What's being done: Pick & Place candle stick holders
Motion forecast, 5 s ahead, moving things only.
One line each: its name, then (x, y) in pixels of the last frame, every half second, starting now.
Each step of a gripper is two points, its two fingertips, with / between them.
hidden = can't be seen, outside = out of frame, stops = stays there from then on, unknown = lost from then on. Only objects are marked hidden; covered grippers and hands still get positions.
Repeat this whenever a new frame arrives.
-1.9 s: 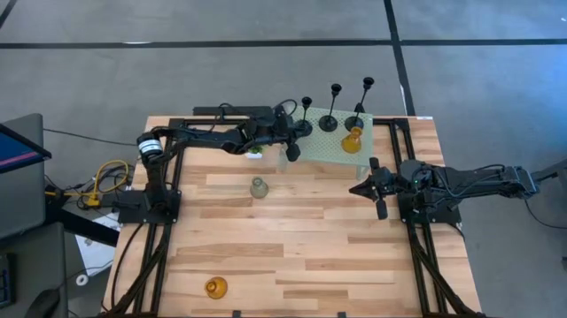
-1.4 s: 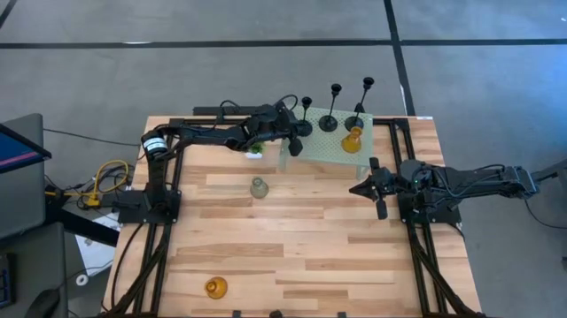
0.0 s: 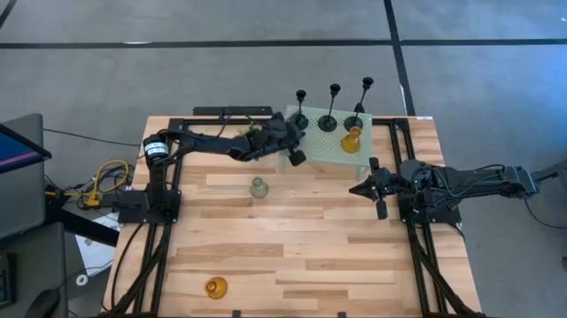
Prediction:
robot's left gripper: (304, 134)/(304, 134) (307, 137)/(307, 137) (260, 179)/(260, 179) (242, 199)/(242, 199) (237, 199)/(237, 200) (240, 186)/(243, 194) (252, 180)/(256, 190) (263, 177)/(267, 187) (267, 177)/(271, 187) (268, 182)/(271, 189) (272, 183)/(275, 190)
robot's right gripper: (349, 191)/(349, 191) (349, 191)/(349, 191) (349, 190)/(349, 190) (341, 196)/(341, 196) (335, 197)/(335, 197) (342, 210)/(342, 210) (360, 237)/(360, 237) stops

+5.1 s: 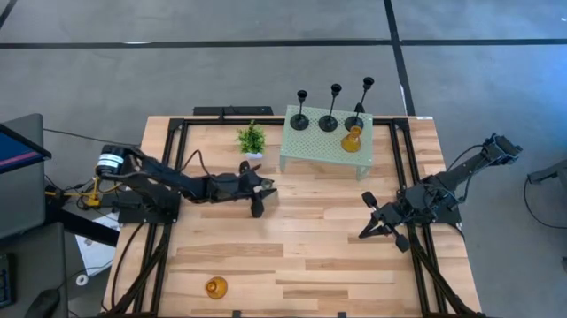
green glass candle holder: (268, 191) (283, 167) (302, 151) (317, 143) (325, 137) (325, 139) stops
robot's left gripper: (274, 182)/(277, 189) (291, 159)/(294, 167) (311, 142)/(313, 149) (326, 133)/(328, 140) (331, 129)/(334, 136) (332, 130)/(334, 137) (333, 131)/(335, 138) (333, 127)/(337, 137) (332, 124)/(336, 136) (321, 133)/(323, 143) (320, 143)/(320, 143)

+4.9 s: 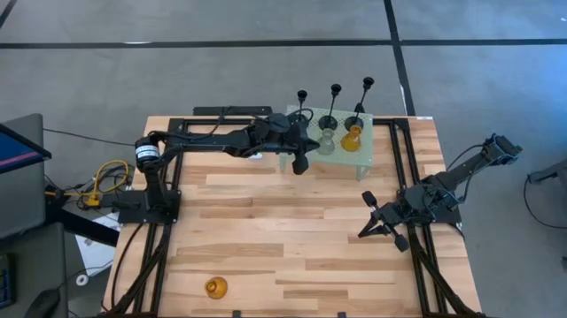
robot's left gripper: (319, 144)/(319, 145) (320, 141)/(320, 142) (322, 145)/(322, 145) (324, 140)/(324, 140) (326, 138)/(326, 138) (313, 155)/(313, 155) (250, 197)/(249, 197) (228, 237)/(228, 237) (212, 274)/(212, 275) (199, 298)/(199, 298) (217, 298)/(217, 299)
robot's right gripper: (359, 237)/(359, 237) (359, 237)/(359, 237) (359, 237)/(359, 237) (359, 237)/(359, 237) (359, 237)/(359, 237) (359, 237)/(359, 237) (356, 231)/(356, 231) (344, 211)/(344, 211) (326, 207)/(326, 207) stops

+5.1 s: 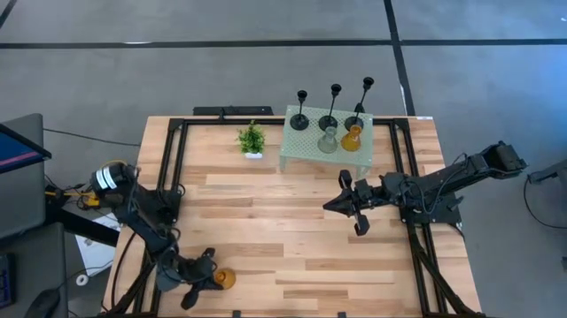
amber glass candle holder: (225, 278) (238, 260) (254, 232) (257, 221) (260, 210) (261, 203) stops
robot's left gripper: (221, 292)/(221, 293) (240, 269)/(240, 269) (254, 237)/(254, 237) (260, 211)/(260, 211) (262, 225)/(262, 225) (249, 215)/(249, 215) (245, 209)/(246, 209) (245, 209)/(246, 209) (245, 207)/(246, 208) (249, 198)/(252, 204) (252, 194)/(257, 205)

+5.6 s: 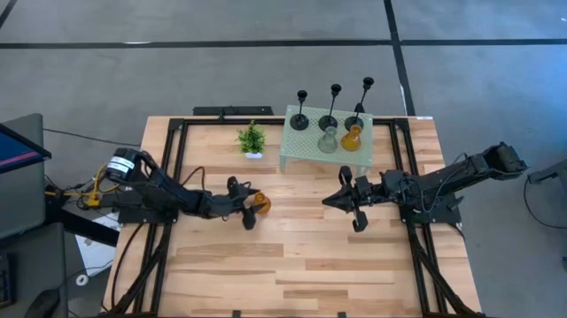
amber glass candle holder: (261, 203) (261, 203) (261, 202) (262, 201) (262, 201) (270, 199) (278, 198) (284, 176) (293, 153) (298, 142) (298, 138)
robot's left gripper: (261, 192)/(267, 204) (262, 190)/(268, 202) (262, 189)/(268, 200) (263, 191)/(267, 197) (264, 190)/(268, 197) (266, 192)/(269, 199) (281, 192)/(283, 200) (288, 162)/(290, 170) (293, 138)/(296, 146) (300, 127)/(303, 134) (300, 126)/(304, 133)

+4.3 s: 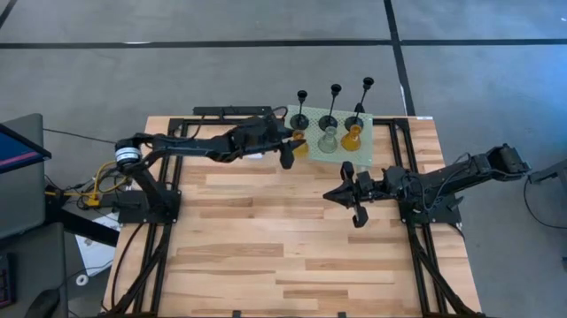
robot's left gripper: (301, 132)/(304, 139) (300, 126)/(304, 133) (301, 127)/(305, 133) (301, 125)/(306, 134) (300, 122)/(306, 131) (292, 125)/(296, 134) (287, 141)/(288, 144) (277, 150)/(277, 150) (264, 154)/(264, 154) (261, 162)/(262, 163) (262, 161)/(262, 162)
robot's right gripper: (323, 196)/(323, 196) (322, 197)/(322, 197) (322, 197)/(322, 197) (322, 197)/(322, 197) (322, 198)/(322, 197) (330, 190)/(330, 190) (347, 170)/(347, 170) (351, 163)/(351, 163) (352, 164)/(352, 164) (342, 165)/(342, 165) (380, 141)/(380, 141)

